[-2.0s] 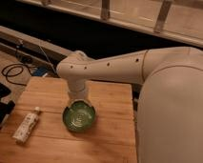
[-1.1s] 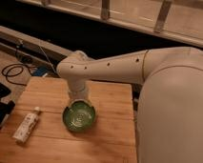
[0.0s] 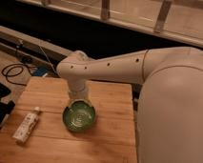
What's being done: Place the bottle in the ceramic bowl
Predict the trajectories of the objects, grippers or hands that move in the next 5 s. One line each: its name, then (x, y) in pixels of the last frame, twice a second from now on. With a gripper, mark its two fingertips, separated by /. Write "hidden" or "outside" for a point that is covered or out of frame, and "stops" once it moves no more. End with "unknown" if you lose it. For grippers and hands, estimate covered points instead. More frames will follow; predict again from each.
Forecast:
robot's right gripper: (71, 107)/(91, 105) (71, 106)/(91, 104) (54, 94)/(75, 94) (29, 99)/(53, 97) (30, 100)/(53, 97) (12, 106)/(36, 102) (5, 113)/(30, 107) (10, 114)/(34, 109) (16, 115)/(38, 112) (15, 116)/(37, 113) (21, 116)/(41, 113)

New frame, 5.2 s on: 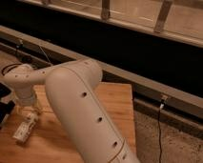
white labeled plastic bottle: (27, 126) (27, 126) (27, 126) (27, 126) (27, 126) (29, 125) (29, 121) (31, 114) (37, 111) (46, 109) (58, 108)
robot's right gripper: (21, 116)/(41, 113) (19, 116)/(40, 115) (16, 119)/(37, 118) (16, 120)/(37, 118) (24, 123)/(43, 120) (29, 121)/(38, 119) (32, 117)/(34, 117) (32, 105)/(34, 105) (42, 101)/(43, 101) (44, 100)/(45, 100) (60, 97)/(62, 98)

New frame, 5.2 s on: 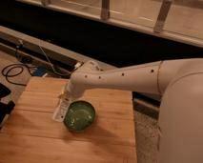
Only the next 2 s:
white labeled plastic bottle: (62, 107) (71, 113) stops
robot's right gripper: (67, 98)/(68, 98) (77, 103)/(78, 103) (74, 103)/(79, 105) (67, 101)/(85, 107) (66, 100)/(87, 107)

